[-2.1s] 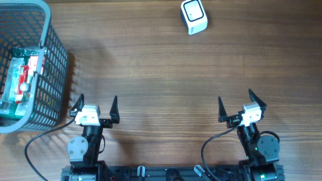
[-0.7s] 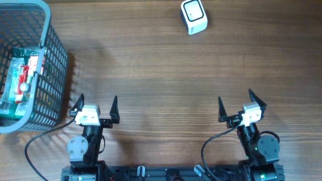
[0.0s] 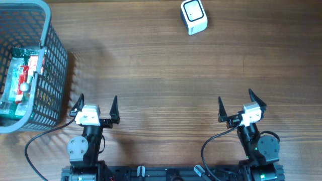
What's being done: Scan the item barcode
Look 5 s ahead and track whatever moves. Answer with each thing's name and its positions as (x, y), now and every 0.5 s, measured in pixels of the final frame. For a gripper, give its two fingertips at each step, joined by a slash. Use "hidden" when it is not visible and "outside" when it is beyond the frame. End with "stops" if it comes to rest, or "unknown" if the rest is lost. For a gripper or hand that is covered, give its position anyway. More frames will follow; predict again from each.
robot's left gripper: (86, 95)/(114, 97) (86, 95)/(114, 97) (90, 92)/(118, 96) (68, 57)/(101, 57) (36, 9)/outside (1, 62)/(31, 50) (26, 65)/(51, 58) (40, 71)/(58, 66) (41, 65)/(51, 62) outside (85, 42)/(99, 39)

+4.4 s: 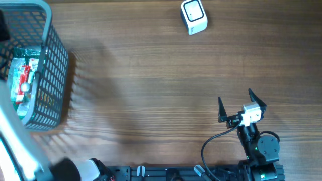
green-lidded jar: hidden hidden (161, 68) (193, 84) (200, 87) stops
robot's left gripper: outside (60, 34)/(75, 31) (139, 58)/(152, 56) (196, 81)/(207, 83) (194, 82)/(205, 84) (189, 81)/(210, 85) (195, 79)/(204, 87) (196, 85)/(202, 86) (192, 86)/(211, 88) (197, 84)/(213, 88) (196, 89)/(209, 92)

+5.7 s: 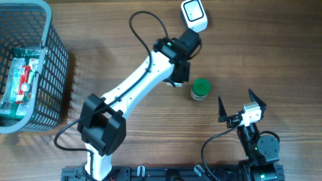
small red tissue pack: (175, 78) (164, 86) (162, 87) (163, 87) (164, 87) (161, 88) (159, 89) stops
robot's left gripper: (175, 79)/(181, 79) (162, 85)/(165, 86) (149, 89)/(171, 87) (153, 85)/(161, 83) (158, 86)/(161, 86) (158, 86)/(158, 86) (152, 85)/(152, 85) (131, 48)/(150, 49) (11, 34)/(46, 25) (13, 81)/(40, 67) (32, 89)/(51, 79)

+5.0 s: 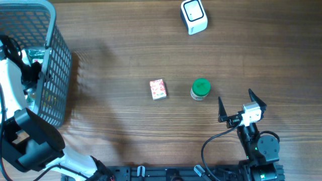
yellow bottle with silver cap: (38, 94) (39, 93) (39, 92) (39, 93) (38, 90) (38, 88) (28, 68) (52, 41) (106, 30) (163, 61) (175, 67)
robot's left gripper: (32, 89)/(51, 79) (29, 89)/(53, 81) (24, 93)/(51, 86) (32, 94)/(46, 91) (37, 91)/(45, 89) (33, 88)/(44, 83) (32, 80)/(38, 77) outside (98, 34)/(106, 34) (161, 58)/(167, 60) (177, 67)/(183, 70)

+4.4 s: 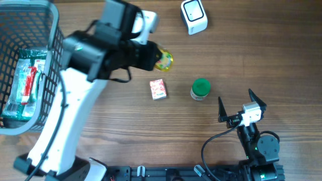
yellow bottle with silver cap: (161, 59) (173, 66) (185, 72) (179, 78) (179, 82) stops
robot's left gripper: (152, 53)/(158, 55) (176, 67)/(182, 69) (180, 65)/(186, 67) (174, 74)/(179, 75) (175, 78)/(181, 78) (175, 79)/(181, 80) (175, 80)/(181, 81) (172, 79)/(185, 80) (167, 79)/(191, 81) (161, 52)/(189, 54) (30, 1)/outside

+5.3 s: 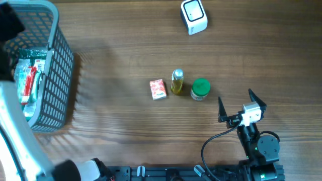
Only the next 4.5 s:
green and white plastic packet: (27, 83) (27, 83) (27, 83) (27, 83) (30, 74) (40, 42) (102, 40) (137, 67) (131, 82) (129, 86)
robot's left gripper: outside/(5, 11) (6, 69)/(34, 64) (18, 85)/(44, 84) (25, 88)/(49, 87) (35, 85)/(36, 85) outside (115, 37)/(116, 37) (138, 72)/(140, 72) (131, 85)/(138, 85) (125, 79)/(146, 78)

